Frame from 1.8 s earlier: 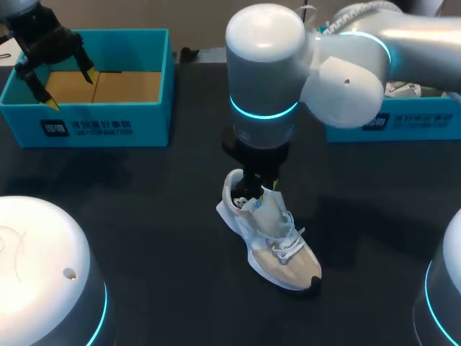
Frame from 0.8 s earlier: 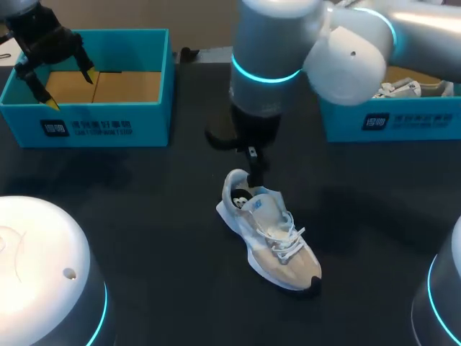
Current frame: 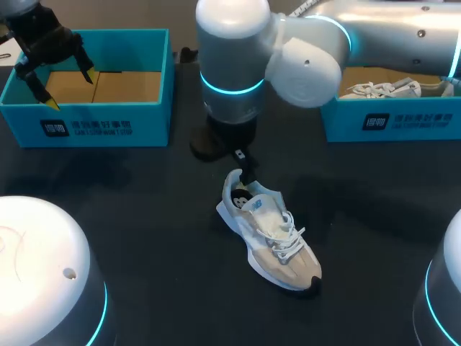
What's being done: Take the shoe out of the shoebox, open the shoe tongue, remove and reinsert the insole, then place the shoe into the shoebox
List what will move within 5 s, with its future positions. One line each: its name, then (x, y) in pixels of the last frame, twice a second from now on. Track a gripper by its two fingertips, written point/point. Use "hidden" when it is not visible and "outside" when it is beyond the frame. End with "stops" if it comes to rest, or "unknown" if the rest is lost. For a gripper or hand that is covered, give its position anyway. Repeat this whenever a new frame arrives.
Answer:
white and beige sneaker: (268, 232) (268, 232) (268, 232) (267, 229) (266, 226) (280, 195) (290, 160) (308, 121) (342, 79) (375, 58) (416, 26)
robot's right gripper: (244, 185)/(224, 157) (243, 193)/(222, 167) (241, 195)/(220, 170) (235, 192)/(224, 180) (230, 184)/(227, 180) (253, 136)/(251, 132) (262, 108)/(260, 103) (292, 59)/(290, 54) (320, 22)/(318, 17) outside outside

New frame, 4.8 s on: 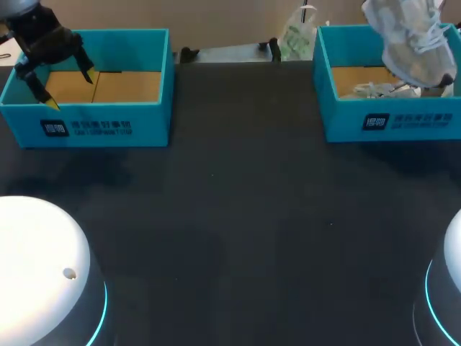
white and beige sneaker: (412, 30) (421, 19) (425, 12) (413, 13) (411, 9) (404, 4) (404, 17) (404, 26) (402, 27) (399, 30) (396, 33)
robot's left gripper: (90, 85)/(59, 109) (90, 85)/(59, 109) (90, 85)/(59, 109) (90, 85)/(59, 109) (90, 85)/(59, 109) (90, 85)/(59, 109) (90, 85)/(59, 109) (90, 85)/(59, 109) (85, 82)/(58, 107) (69, 72)/(57, 96) (59, 74)/(67, 94)
robot's right gripper: outside outside outside outside outside outside outside (460, 15)/outside (457, 22)/outside (453, 29)/(458, 27) (449, 27)/(454, 26)

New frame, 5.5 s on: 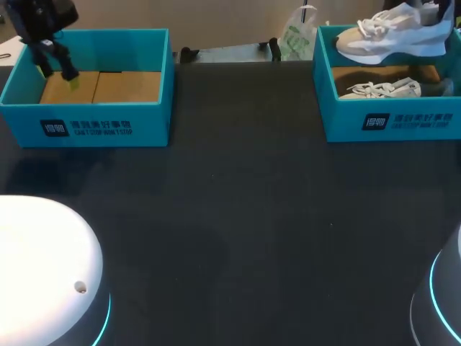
white and beige sneaker: (396, 33) (390, 40) (393, 40) (400, 39) (400, 42) (400, 47) (398, 52) (394, 57) (390, 59) (387, 61) (386, 63)
robot's left gripper: (51, 78)/(74, 89) (39, 81)/(71, 87) (33, 84)/(66, 89) stops
robot's right gripper: (450, 28)/(455, 26) (444, 37)/(449, 36) (446, 37)/(451, 35) (454, 37)/(459, 36) (452, 39)/(457, 38) (451, 46)/(456, 45) (449, 54)/(454, 53) (445, 56)/(450, 56) (440, 58)/(444, 57) (435, 61)/(440, 60) (433, 67)/(438, 66)

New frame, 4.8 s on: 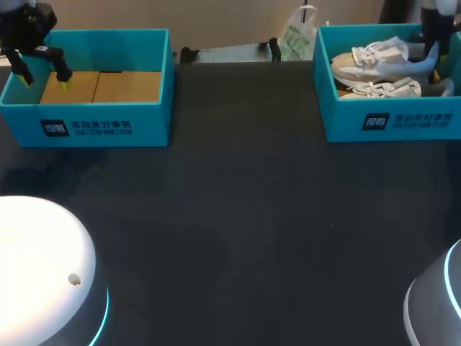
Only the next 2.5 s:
robot's right gripper: (434, 64)/(439, 64) (433, 69)/(438, 68) (424, 68)/(446, 64) (420, 57)/(453, 54) (423, 43)/(458, 40) (431, 33)/outside

